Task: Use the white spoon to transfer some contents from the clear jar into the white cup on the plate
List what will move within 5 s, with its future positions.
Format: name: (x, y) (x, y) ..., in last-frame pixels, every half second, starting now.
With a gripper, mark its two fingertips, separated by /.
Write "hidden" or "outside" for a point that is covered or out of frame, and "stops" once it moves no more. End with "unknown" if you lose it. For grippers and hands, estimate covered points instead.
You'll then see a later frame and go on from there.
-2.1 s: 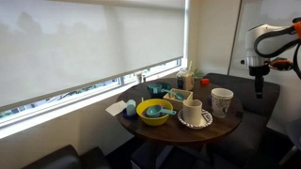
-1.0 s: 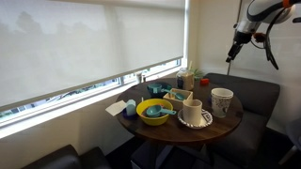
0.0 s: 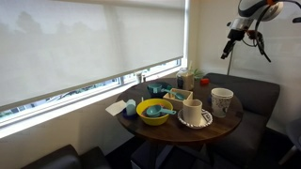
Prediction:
gripper: (226, 58)/(223, 59) (213, 59)/(212, 60) (201, 61)/(200, 62) (199, 62)/(198, 62) (195, 66)/(194, 64) (194, 66)/(193, 65) (194, 64)/(194, 63) (192, 65)/(192, 64) (190, 66)/(190, 66) (190, 65)/(190, 65) (192, 61)/(192, 61)

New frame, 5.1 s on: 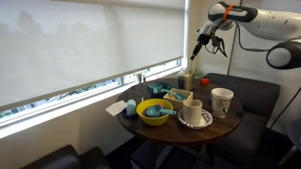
gripper: (192, 60)/(192, 60) (191, 60)/(191, 60) (192, 62)/(192, 61) (191, 65)/(191, 65) (192, 66)/(191, 65) (191, 66)/(191, 66) (191, 67)/(191, 66) (191, 67)/(191, 66) (193, 66)/(193, 66) (194, 65)/(194, 65) (194, 64)/(194, 63)

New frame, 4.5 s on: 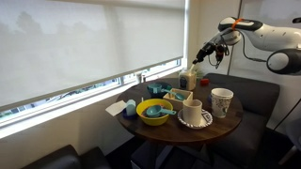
white spoon: (190, 69) (191, 68) (192, 67) (192, 66) (192, 64) (192, 62) (193, 59) (194, 58) (196, 58) (196, 57) (192, 56)
gripper: (194, 65)/(194, 65) (194, 64)/(194, 63) (196, 62)/(196, 62) (195, 62)/(195, 62) (196, 61)/(196, 61) (197, 58)/(197, 58) (197, 56)/(197, 55) (198, 55)/(198, 54) (200, 55)/(200, 54) (198, 53)/(199, 53) (193, 53)/(193, 52)

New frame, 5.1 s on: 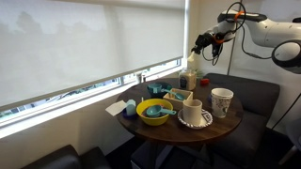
white spoon: (191, 56) (191, 56) (189, 57) (186, 58) (182, 59) (184, 62) (185, 64) (187, 65) (189, 67) (192, 69) (196, 74)
gripper: (193, 53)/(193, 52) (193, 53)/(193, 52) (193, 53)/(193, 52) (191, 55)/(191, 54) (183, 55)/(183, 55) (180, 58)/(180, 57) (182, 60)/(182, 59) (185, 63)/(185, 62) (185, 63)/(185, 62) (185, 63)/(185, 63) (190, 69)/(189, 68)

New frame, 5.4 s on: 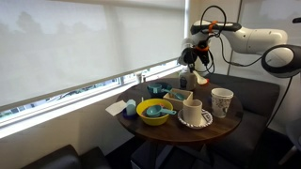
white spoon: (199, 78) (197, 82) (193, 85) (192, 89) (191, 90) (190, 91) (187, 92) (185, 91) (193, 90) (194, 91) (191, 92)
gripper: (193, 73)/(193, 73) (190, 77)/(190, 77) (187, 79)/(187, 78) (185, 82)/(185, 81) (185, 83)/(185, 82) (184, 82)/(184, 81) (181, 83)/(181, 82) (179, 81)/(179, 81) (186, 79)/(186, 79) (189, 79)/(189, 79) (184, 79)/(184, 79)

